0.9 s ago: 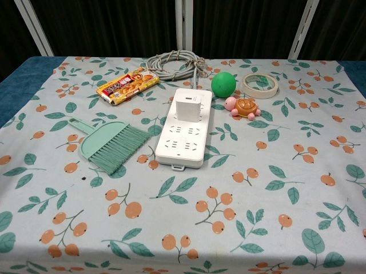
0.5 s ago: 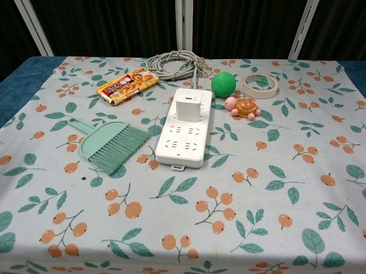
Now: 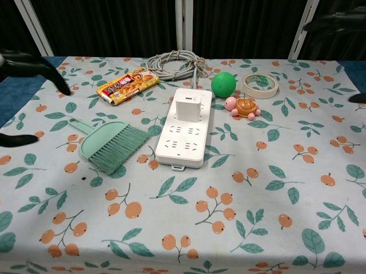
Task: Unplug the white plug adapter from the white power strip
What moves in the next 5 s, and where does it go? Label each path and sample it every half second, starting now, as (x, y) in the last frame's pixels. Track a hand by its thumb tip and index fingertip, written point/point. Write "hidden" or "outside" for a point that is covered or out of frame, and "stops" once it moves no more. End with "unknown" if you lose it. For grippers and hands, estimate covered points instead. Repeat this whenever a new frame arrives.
left robot hand: (37, 138)/(69, 94) (132, 161)/(166, 127) (146, 175)/(178, 144) (153, 178)/(184, 146) (155, 179)/(186, 146) (157, 181)/(188, 147) (159, 182)/(189, 147) (161, 181)/(190, 146) stops
right robot hand: (349, 99)/(305, 28) (231, 97)/(185, 50) (212, 114)/(174, 79) (201, 118)/(171, 94) (197, 119)/(172, 98) (195, 118)/(173, 99) (198, 118)/(176, 98) (200, 116)/(179, 96) (202, 113)/(181, 94) (203, 111)/(182, 93) (200, 109)/(180, 92)

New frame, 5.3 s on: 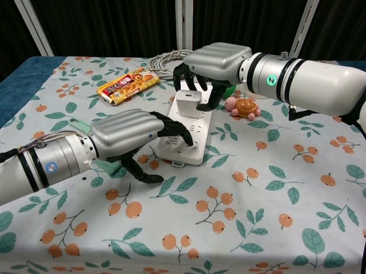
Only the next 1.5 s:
white plug adapter: (188, 103) (196, 99) (219, 93) (244, 118)
left robot hand: (163, 180)/(191, 144) (164, 178)/(193, 144) (160, 164)/(188, 125) (124, 128)/(146, 84)
right robot hand: (197, 107)/(178, 90) (208, 102)/(189, 83) (233, 95)/(214, 76) (258, 119)/(239, 100)

